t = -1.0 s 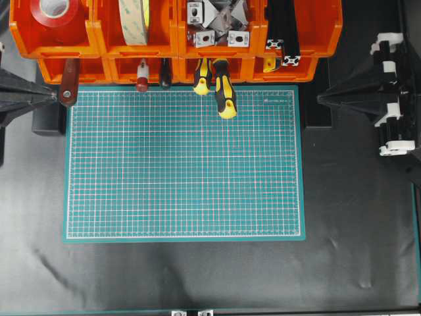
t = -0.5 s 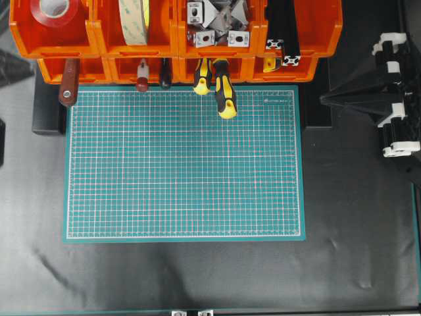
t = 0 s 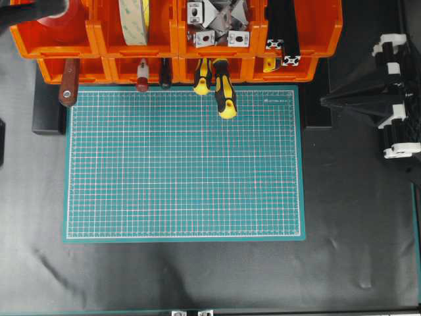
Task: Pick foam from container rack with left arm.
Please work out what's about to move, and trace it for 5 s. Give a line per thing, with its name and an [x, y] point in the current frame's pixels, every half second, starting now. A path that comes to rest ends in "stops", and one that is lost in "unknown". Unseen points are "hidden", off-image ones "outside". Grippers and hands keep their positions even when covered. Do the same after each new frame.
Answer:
black foam tape roll: [134, 14] [134, 14] [134, 14] [136, 17] [147, 28] [160, 60] [181, 159] [177, 161] [177, 165] [183, 175] [185, 180]
robot's left gripper: [55, 5] outside outside [138, 2] outside [134, 103] [159, 195] [160, 198] [160, 196] [153, 184] [155, 184]
robot's right gripper: [343, 88] [345, 98] [346, 98] [346, 98] [346, 99] [346, 99] [346, 99] [348, 98] stops

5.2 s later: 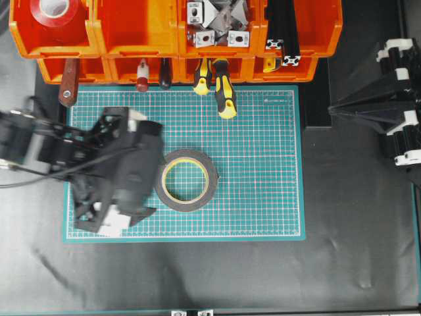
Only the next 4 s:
robot's left gripper: [152, 185] [93, 173] [11, 134] [3, 124] stops

